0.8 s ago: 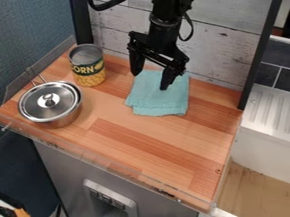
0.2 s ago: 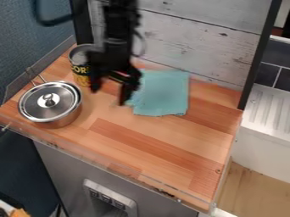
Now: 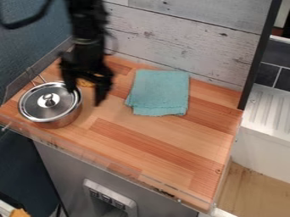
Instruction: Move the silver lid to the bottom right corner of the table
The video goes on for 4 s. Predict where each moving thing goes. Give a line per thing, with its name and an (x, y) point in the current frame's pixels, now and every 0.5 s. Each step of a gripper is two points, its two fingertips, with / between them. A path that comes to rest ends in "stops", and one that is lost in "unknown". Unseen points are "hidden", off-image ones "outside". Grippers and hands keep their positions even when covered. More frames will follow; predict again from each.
silver lid: (48, 101) (48, 101) (48, 101) (45, 100) (95, 99) (150, 108) (169, 151) (184, 158) (190, 159)
black robot gripper: (70, 92)/(97, 106) (37, 94)/(66, 104) (38, 98)/(57, 104) (40, 96)/(51, 101) (90, 94)/(100, 99) (144, 104)/(154, 110) (162, 146)/(172, 153) (178, 154)/(188, 162) (178, 143)/(199, 159)

